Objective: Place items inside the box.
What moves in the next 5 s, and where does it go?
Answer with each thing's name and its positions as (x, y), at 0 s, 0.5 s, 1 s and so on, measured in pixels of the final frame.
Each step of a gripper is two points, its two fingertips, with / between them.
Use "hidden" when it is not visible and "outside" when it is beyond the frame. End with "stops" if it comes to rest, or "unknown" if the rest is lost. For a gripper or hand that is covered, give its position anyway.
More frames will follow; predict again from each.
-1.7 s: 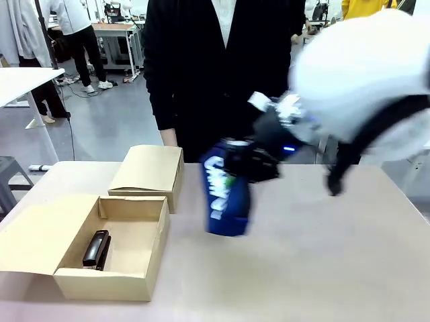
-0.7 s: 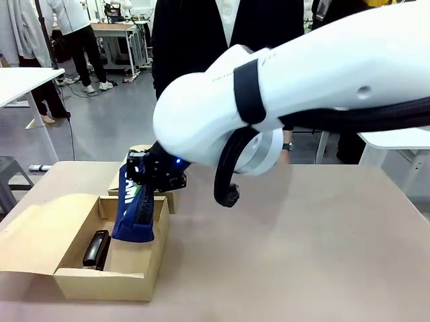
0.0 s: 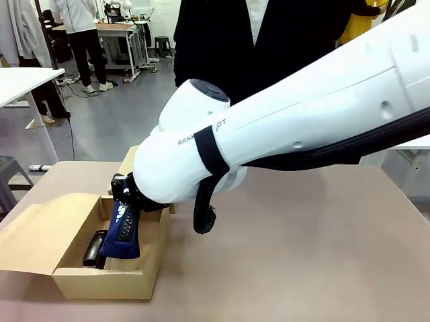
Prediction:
blue zippered pencil case: (124, 222) (126, 231) (128, 234) (131, 235) stops
robot's right gripper: (128, 213)/(126, 212) (129, 227)/(127, 226) (130, 231)/(127, 230) (140, 237)/(127, 233) (146, 232)/(116, 222) (164, 208)/(128, 193) (198, 200)/(166, 181) (215, 179)/(186, 154) (326, 164)/(325, 126) (361, 192)/(371, 164) (360, 193)/(370, 165)

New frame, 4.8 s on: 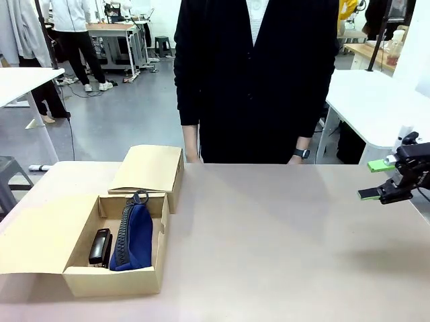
robot's left gripper: outside outside outside (33, 155)/(43, 149) (24, 176)/(28, 146) (24, 185)/(31, 156) outside outside outside/(18, 216) (3, 246)/(28, 217) outside/(21, 231)

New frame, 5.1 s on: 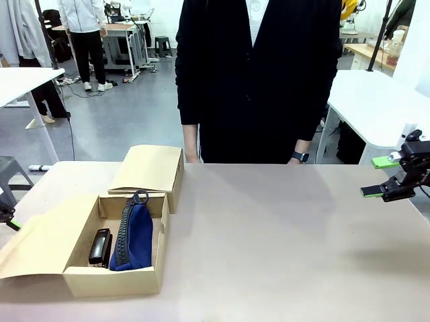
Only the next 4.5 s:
cardboard box with hinged lid: (100, 243) (100, 243) (100, 242) (100, 238) (100, 231) (106, 230) (116, 241) stops
robot's left gripper: outside/(19, 233) outside/(11, 231) (10, 254)/(31, 225) (14, 224)/(32, 197) (20, 201)/(38, 173) (77, 207)/(91, 178) (124, 226)/(134, 198) (125, 240)/(138, 211) (82, 199)/(90, 174) (19, 193)/(31, 193)

